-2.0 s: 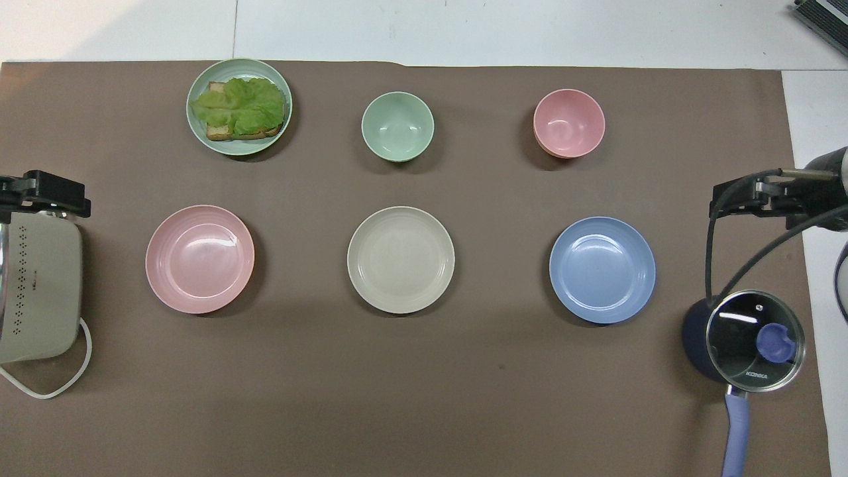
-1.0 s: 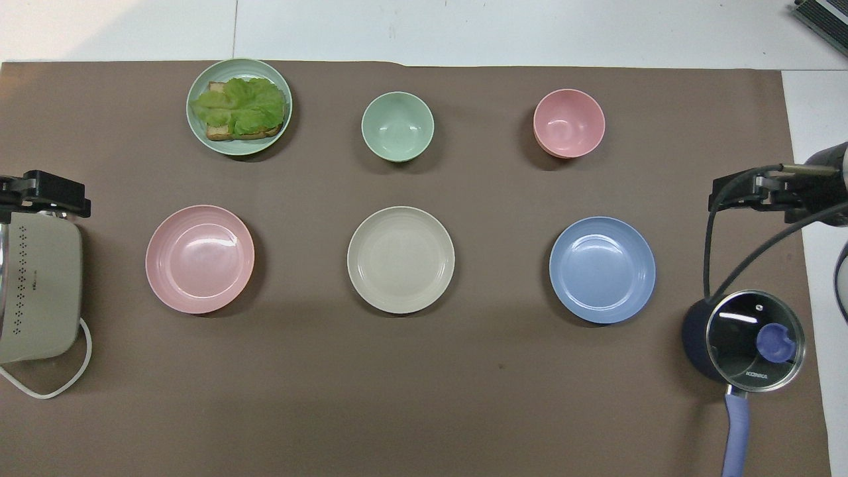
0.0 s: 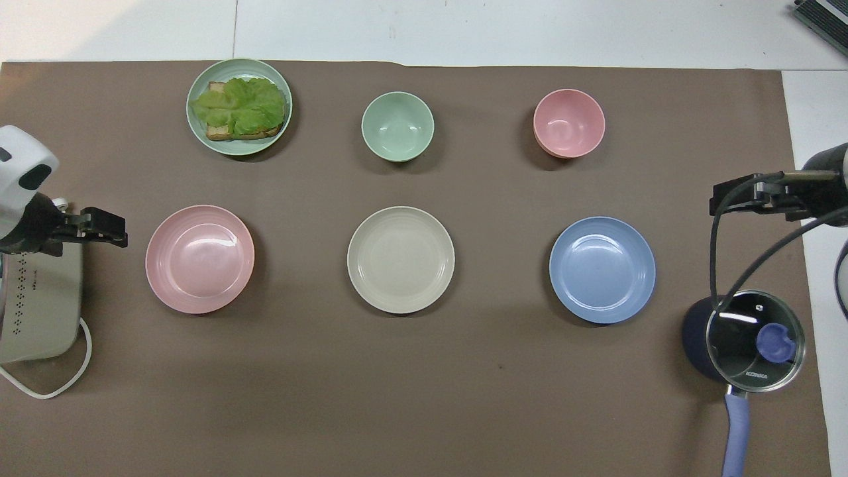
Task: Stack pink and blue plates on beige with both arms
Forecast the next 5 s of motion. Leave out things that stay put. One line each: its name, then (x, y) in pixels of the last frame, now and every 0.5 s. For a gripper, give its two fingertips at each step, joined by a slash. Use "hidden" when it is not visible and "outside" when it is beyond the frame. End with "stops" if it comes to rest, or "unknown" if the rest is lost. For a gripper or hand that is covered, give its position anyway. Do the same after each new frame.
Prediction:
pink plate: (200, 258) (200, 258) (200, 258) (202, 262) (209, 268) (243, 250) (353, 243) (383, 253) (400, 258) stops
robot's left gripper: (120, 239)/(58, 248) (159, 256)/(107, 265) (170, 273)/(121, 283) (160, 281)/(145, 284) (150, 283)/(148, 284) (174, 264)/(171, 265) (308, 257)/(306, 258) (345, 261)/(341, 263) (345, 238)/(308, 254) (229, 192)/(176, 207) (166, 189)/(102, 196)
robot's right gripper: (787, 208)/(714, 204) (796, 210)/(723, 206) (795, 211)/(723, 207) (795, 212)/(723, 208) (795, 213)/(722, 209) (795, 214)/(722, 211) (795, 215)/(722, 211) (795, 215)/(722, 211) (785, 218)/(716, 216) (718, 240)/(666, 237) (675, 256)/(636, 252)

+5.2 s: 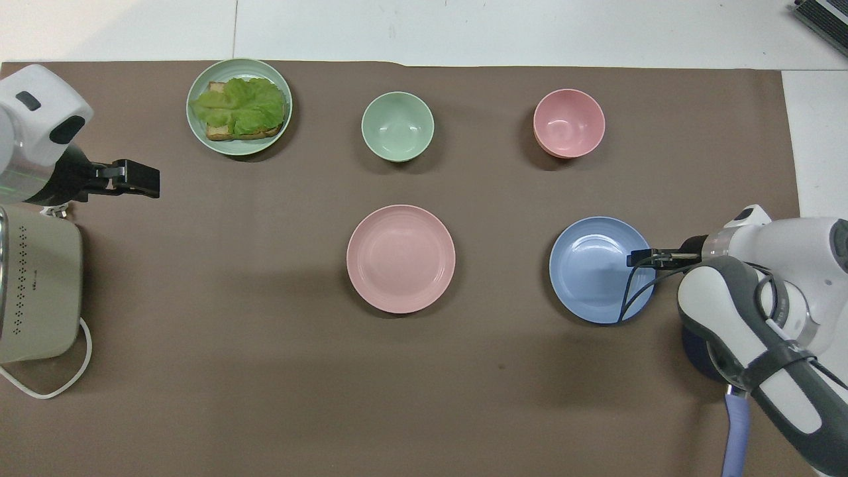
blue plate: (602, 269) (598, 268) (568, 260) (492, 250) (423, 251) (405, 252) stops
robot's left gripper: (151, 189)/(83, 193) (125, 187)/(51, 190) (121, 188)/(46, 191) (120, 188)/(46, 191) (120, 188)/(46, 191) (120, 188)/(46, 191) (120, 188)/(46, 192) (120, 188)/(46, 192) (120, 188)/(46, 192) (104, 187)/(30, 193) (103, 187)/(29, 193)
robot's right gripper: (667, 261)/(631, 258) (648, 264)/(637, 264) (638, 257)/(636, 257) (545, 245)/(542, 245) (473, 257)/(471, 256) (456, 250)/(453, 249) (466, 252)/(435, 244) (479, 252)/(437, 239) (626, 222)/(576, 207) (798, 222)/(727, 208) (817, 219)/(741, 205)

